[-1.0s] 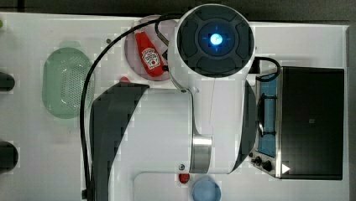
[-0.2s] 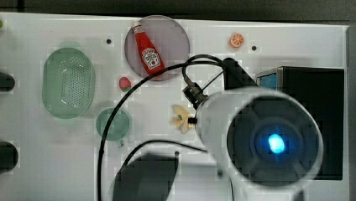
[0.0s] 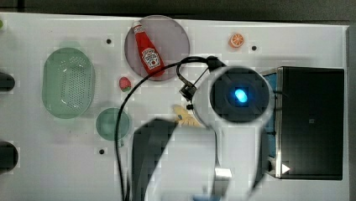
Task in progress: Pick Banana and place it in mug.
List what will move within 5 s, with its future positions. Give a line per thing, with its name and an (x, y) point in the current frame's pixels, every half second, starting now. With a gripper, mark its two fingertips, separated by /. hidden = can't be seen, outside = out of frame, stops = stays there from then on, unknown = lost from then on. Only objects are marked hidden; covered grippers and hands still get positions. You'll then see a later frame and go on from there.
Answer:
gripper: (219, 120)/(192, 99) (203, 134)/(178, 128) (200, 115)/(176, 117) (199, 122)/(178, 126) (195, 123)/(181, 126) (195, 120)/(185, 122) (202, 122)/(190, 125) (190, 114)/(173, 116) (137, 127)/(122, 127) (113, 128)/(100, 129) (115, 127)/(103, 127)

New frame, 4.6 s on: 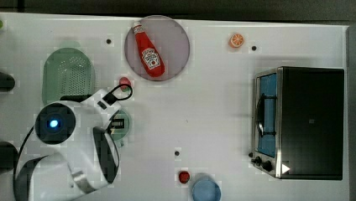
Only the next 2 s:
gripper: (113, 125)/(100, 125) (116, 130)/(104, 130) (127, 134)/(102, 133) (134, 124)/(106, 121) (185, 121)/(149, 105)

